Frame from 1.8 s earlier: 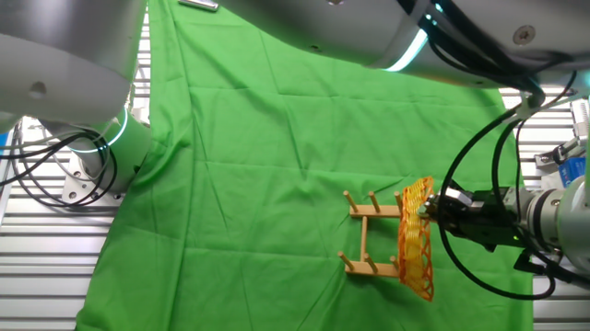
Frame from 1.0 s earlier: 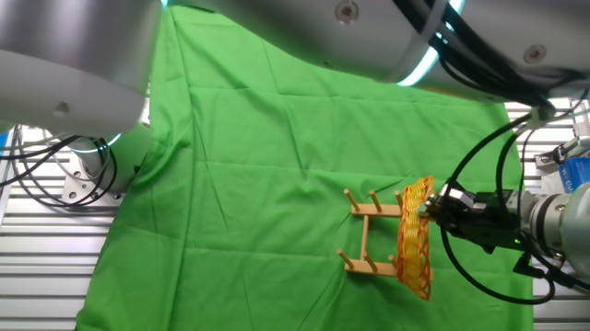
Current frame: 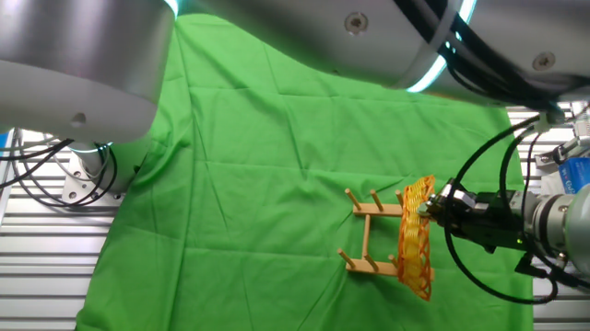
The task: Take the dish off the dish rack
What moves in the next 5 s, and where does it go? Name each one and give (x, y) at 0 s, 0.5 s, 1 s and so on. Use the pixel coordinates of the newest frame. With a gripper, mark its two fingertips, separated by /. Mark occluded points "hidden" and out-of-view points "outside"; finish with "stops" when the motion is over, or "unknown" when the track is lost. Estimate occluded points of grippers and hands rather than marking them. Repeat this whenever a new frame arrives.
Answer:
orange and yellow woven dish: (416, 237) (418, 236) (412, 238) (406, 238) stops
wooden dish rack: (387, 236) (389, 237) (384, 237) (380, 237) (378, 237) (375, 236) stops
gripper: (422, 211)/(423, 212) (422, 212)/(423, 213) (417, 213)/(418, 214) (411, 212)/(412, 213) stops

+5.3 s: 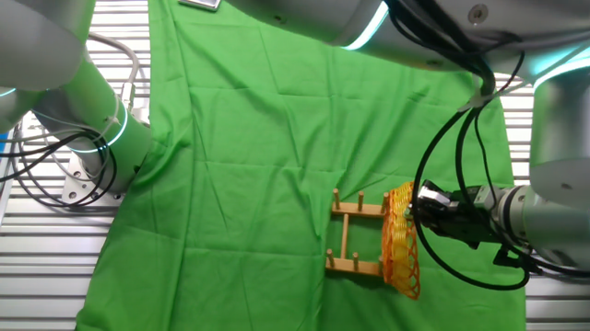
wooden dish rack: (369, 237) (365, 237) (362, 237) (359, 237) stops
gripper: (409, 215)/(410, 216) (408, 219)/(409, 219) (408, 219)/(409, 220) (407, 219)/(409, 221) (399, 216)/(416, 227) (399, 217)/(417, 228) (397, 218)/(416, 228) (398, 219)/(416, 229) (396, 224)/(415, 234) stops

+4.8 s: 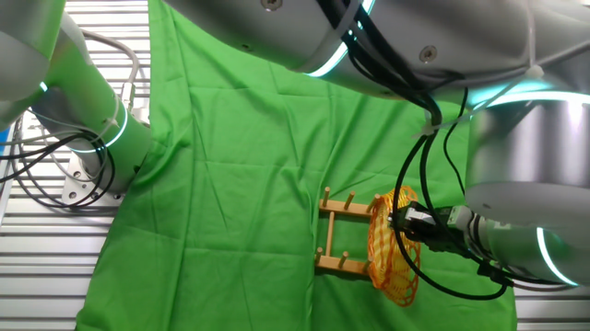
wooden dish rack: (357, 237) (357, 237) (357, 237) (357, 237) (357, 237) (358, 237) (360, 236) (364, 236) (365, 236) stops

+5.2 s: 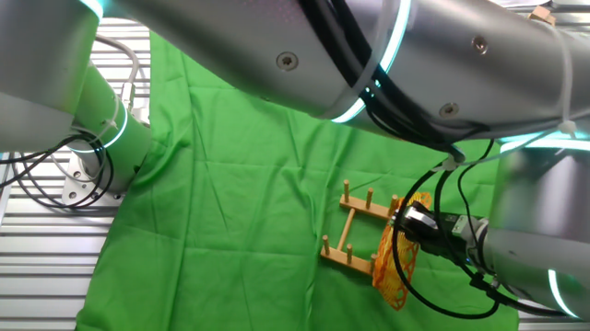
gripper: (395, 224)/(403, 230) (394, 222)/(402, 228) (395, 221)/(403, 228) (395, 220)/(403, 226) (396, 218)/(404, 225) (396, 218)/(404, 224) (396, 217)/(404, 224) (399, 218)/(401, 220) stops

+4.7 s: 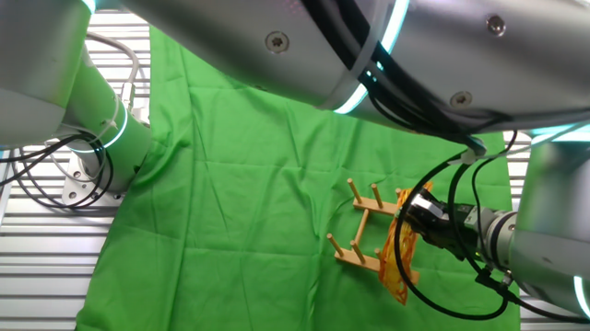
orange and yellow woven dish: (403, 242) (403, 241) (403, 240) (403, 240) (404, 239) (403, 239) (403, 237) (405, 235) (405, 234) stops
wooden dish rack: (381, 234) (381, 234) (381, 235) (382, 235) (383, 235) (383, 235) (383, 235) (384, 236) (385, 242) (387, 244) (389, 246)
gripper: (401, 215)/(403, 217) (401, 214)/(403, 216) (401, 212)/(403, 214) (401, 211)/(403, 213) (402, 210)/(404, 212) (401, 209)/(404, 211) (402, 208)/(405, 210) (403, 206)/(405, 208) (405, 203)/(407, 205) stops

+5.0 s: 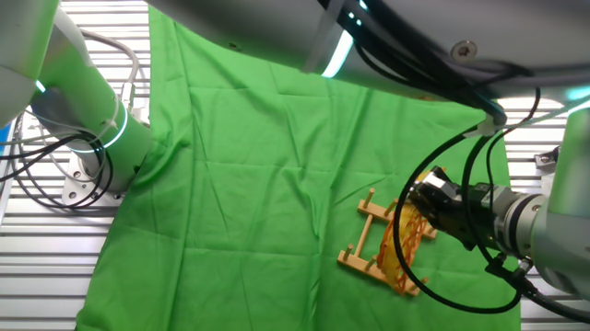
orange and yellow woven dish: (407, 230) (408, 227) (412, 219) (422, 206) (436, 192) (443, 187) (440, 189) (438, 192) (439, 188) (440, 184) (422, 163)
gripper: (407, 199)/(410, 201) (409, 197)/(412, 199) (416, 188)/(418, 190) (429, 172)/(431, 174) (441, 159)/(443, 162) (455, 148)/(456, 151) (449, 151)/(451, 154) (444, 158)/(445, 161) (443, 158)/(445, 160) (440, 151)/(442, 154) (423, 128)/(425, 131)

